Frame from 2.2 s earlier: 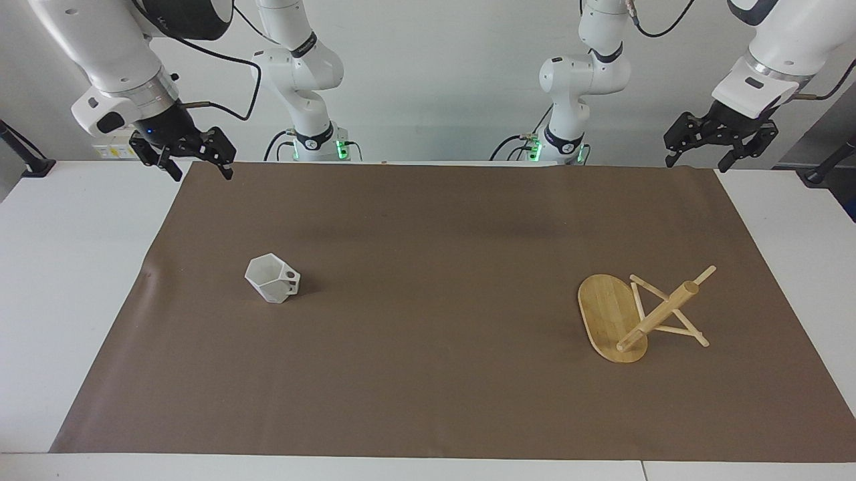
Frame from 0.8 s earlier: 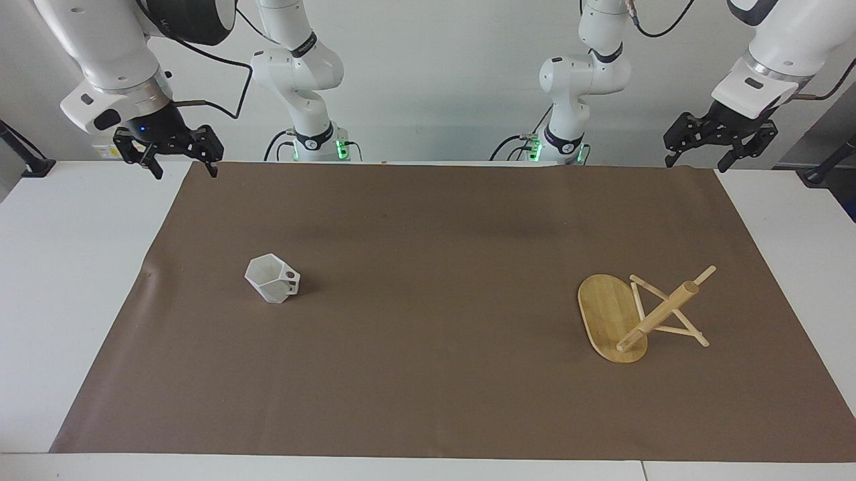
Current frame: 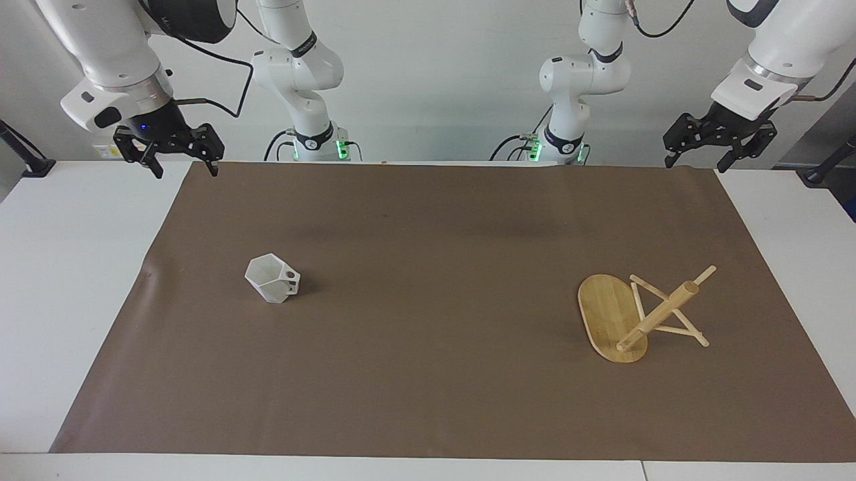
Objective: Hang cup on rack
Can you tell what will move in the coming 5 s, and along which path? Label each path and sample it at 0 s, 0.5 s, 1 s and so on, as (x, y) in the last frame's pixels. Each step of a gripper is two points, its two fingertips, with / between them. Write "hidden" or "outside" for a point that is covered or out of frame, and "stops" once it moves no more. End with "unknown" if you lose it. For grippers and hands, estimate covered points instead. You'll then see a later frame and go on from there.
robot's right gripper: (161, 174)/(213, 173) (160, 173)/(212, 172) (161, 173)/(212, 172) (161, 174)/(212, 172) (167, 174)/(217, 172) (165, 174)/(215, 172) (159, 187)/(210, 186) (183, 224)/(229, 222) (201, 254)/(244, 251) (214, 267)/(255, 265) (223, 271)/(261, 272)

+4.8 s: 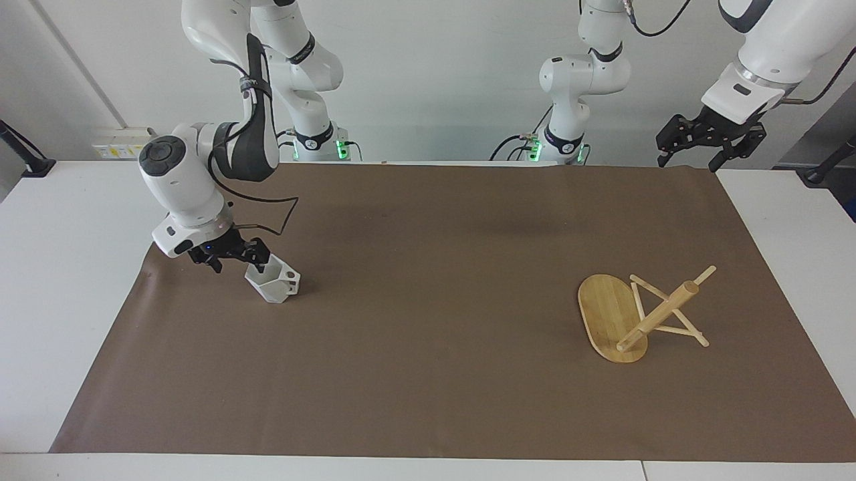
white faceted cup: (272, 278) (272, 278) (272, 278) (272, 278) (272, 278) (272, 279) (286, 275) (341, 252) (426, 197) (494, 154) (537, 140)
robot's left gripper: (664, 163)/(712, 167) (663, 163)/(711, 168) (662, 164)/(709, 169) (661, 165)/(709, 169) (660, 165)/(708, 169) (660, 166)/(707, 170) (659, 166)/(706, 170) (657, 170)/(704, 173) (654, 172)/(701, 173) (635, 178)/(673, 174) (612, 185)/(635, 170)
robot's right gripper: (221, 271)/(261, 270) (226, 270)/(261, 273) (231, 270)/(264, 273) (241, 272)/(260, 274) (249, 274)/(253, 274) (250, 274)/(252, 274) (260, 272)/(261, 272) (319, 251)/(320, 251) (404, 197)/(406, 196) (466, 158)/(467, 157) (513, 141)/(515, 140)

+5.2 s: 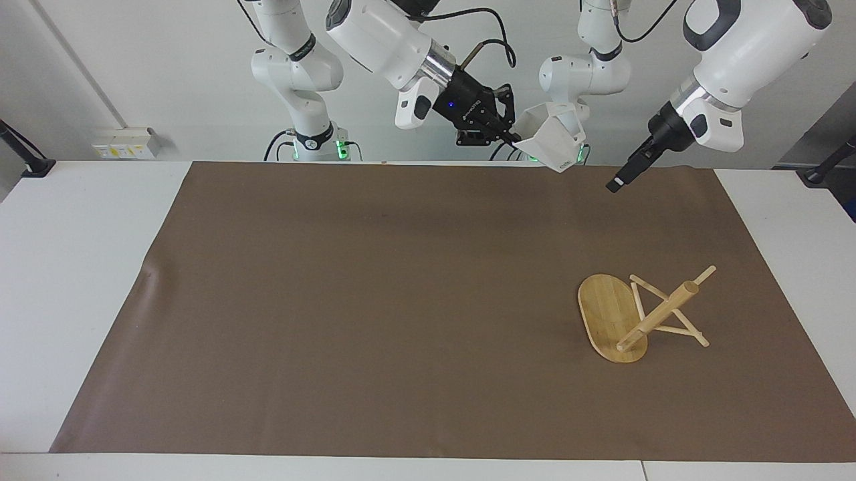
white faceted cup: (550, 138) (551, 150) (557, 154) (559, 158) (559, 158) (559, 158) (559, 158) (558, 160) (558, 161) (560, 167) (565, 180)
robot's left gripper: (612, 188)/(630, 168) (608, 192)/(611, 165) (591, 198)/(587, 168) (587, 193)/(581, 164) (586, 194)/(578, 166) (584, 198)/(574, 168) (581, 197)/(570, 166) (575, 194)/(567, 172) (576, 194)/(567, 172) (579, 197)/(568, 173) (588, 207)/(569, 182)
robot's right gripper: (517, 144)/(519, 143) (518, 157)/(520, 156) (525, 160)/(526, 158) (528, 163)/(529, 162) (528, 163)/(529, 162) (528, 163)/(529, 162) (528, 163)/(529, 162) (526, 166)/(528, 164) (526, 166)/(529, 164) (521, 169)/(536, 157) (513, 177)/(538, 157)

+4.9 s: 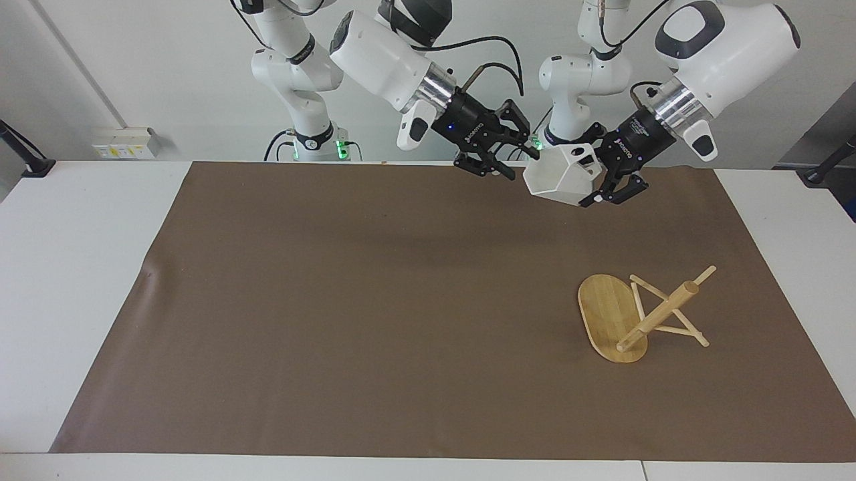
white faceted cup: (560, 174) (594, 222) (602, 271) (608, 289) (619, 294) (635, 298) (636, 301) (639, 305) stops
robot's left gripper: (584, 204)/(566, 179) (616, 235)/(588, 212) (617, 270)/(588, 252) (618, 283)/(589, 269) (625, 286)/(597, 274) (637, 287)/(609, 277) (637, 290)/(610, 281) (638, 295)/(611, 287) (640, 295)/(614, 288) (638, 295)/(612, 288) (646, 293)/(610, 284)
robot's right gripper: (515, 176)/(537, 157) (505, 178)/(541, 147) (479, 196)/(517, 168) (345, 234)/(389, 220) (243, 240)/(291, 235) (185, 236)/(232, 238) (172, 228)/(217, 232) (178, 209)/(222, 212) (176, 188)/(221, 192) (195, 178)/(241, 182) (191, 184)/(238, 185)

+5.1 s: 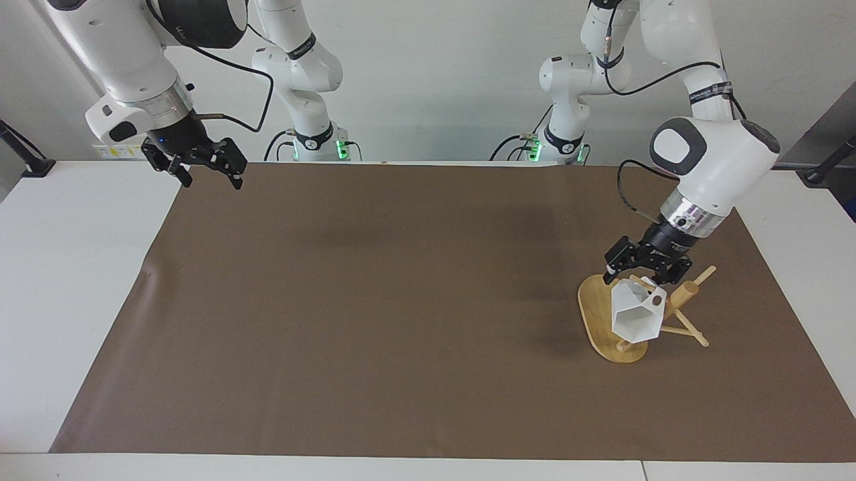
robot's left gripper: (647, 293)/(609, 283) (642, 287)/(605, 276) (646, 273)/(608, 259) (670, 247)/(630, 226) (671, 236)/(637, 204) (667, 235)/(653, 205) (666, 229)/(677, 207) (669, 220)/(703, 211) (663, 197)/(709, 195) (661, 176)/(710, 178) (668, 160)/(716, 162)

